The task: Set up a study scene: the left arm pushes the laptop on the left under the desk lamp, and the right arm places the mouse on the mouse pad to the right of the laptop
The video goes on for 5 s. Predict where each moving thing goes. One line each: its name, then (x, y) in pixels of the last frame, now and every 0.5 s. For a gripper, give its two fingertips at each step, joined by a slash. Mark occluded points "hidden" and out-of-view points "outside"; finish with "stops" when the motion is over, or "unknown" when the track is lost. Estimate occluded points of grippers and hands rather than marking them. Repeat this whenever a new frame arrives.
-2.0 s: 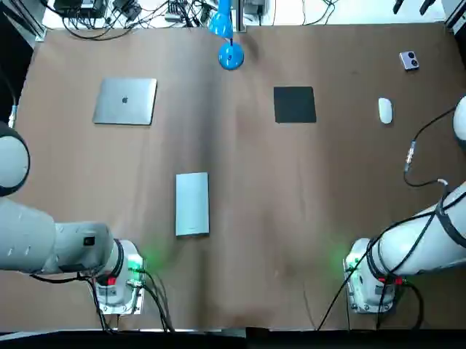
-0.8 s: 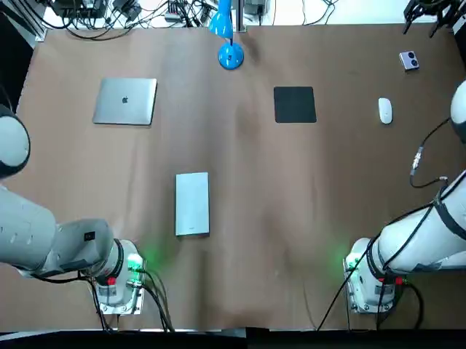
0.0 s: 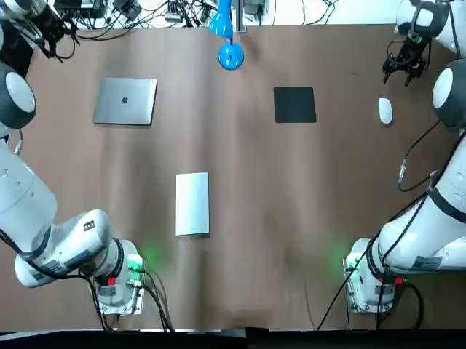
silver laptop: (125, 101) (125, 101) (125, 101) (125, 101) (125, 101) (129, 100) (145, 98) (168, 99) (183, 99) (196, 102) (209, 105)
white computer mouse: (385, 111) (385, 111) (385, 111) (385, 111) (386, 111) (386, 111) (386, 110) (382, 104) (367, 81) (343, 86) (320, 92)
left gripper: (63, 63)/(79, 44) (80, 90)/(89, 71) (93, 104)/(98, 87) (94, 108)/(98, 90) (95, 111)/(98, 94) (99, 112)/(102, 95) (115, 111)/(119, 93) (138, 112)/(143, 93) (153, 113)/(157, 94) (166, 117)/(169, 98) (178, 120)/(182, 102)
right gripper: (384, 83)/(406, 87) (384, 103)/(405, 106) (382, 109)/(402, 111) (380, 111)/(399, 112) (379, 112)/(396, 114) (378, 113)/(394, 114) (376, 112)/(394, 113) (374, 105)/(390, 106) (359, 81)/(375, 82) (335, 86)/(352, 88) (312, 91)/(328, 93)

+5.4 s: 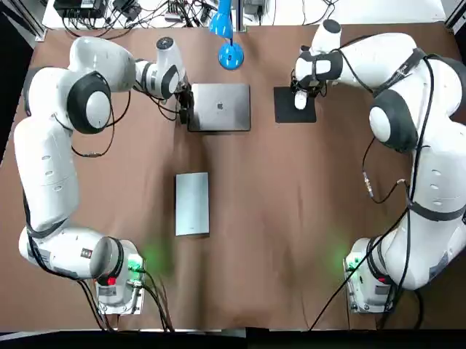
silver laptop: (219, 107) (229, 109) (237, 111) stops
left gripper: (189, 123)/(191, 105) (198, 125)/(200, 108) (205, 127)/(208, 109) (198, 120)/(202, 101) (188, 104)/(190, 83) (160, 85)/(165, 64) (130, 72)/(141, 52) (111, 55)/(128, 38) (94, 42)/(113, 29) (78, 29)/(96, 17) outside
right gripper: (293, 95)/(309, 97) (291, 97)/(307, 99) (289, 98)/(306, 100) (291, 93)/(309, 96) (309, 68)/(328, 73) (350, 38)/(371, 41) (375, 13)/(400, 15) (379, 10)/(404, 13) (384, 13)/(409, 14) (389, 14)/(414, 14) (392, 13)/(417, 13)

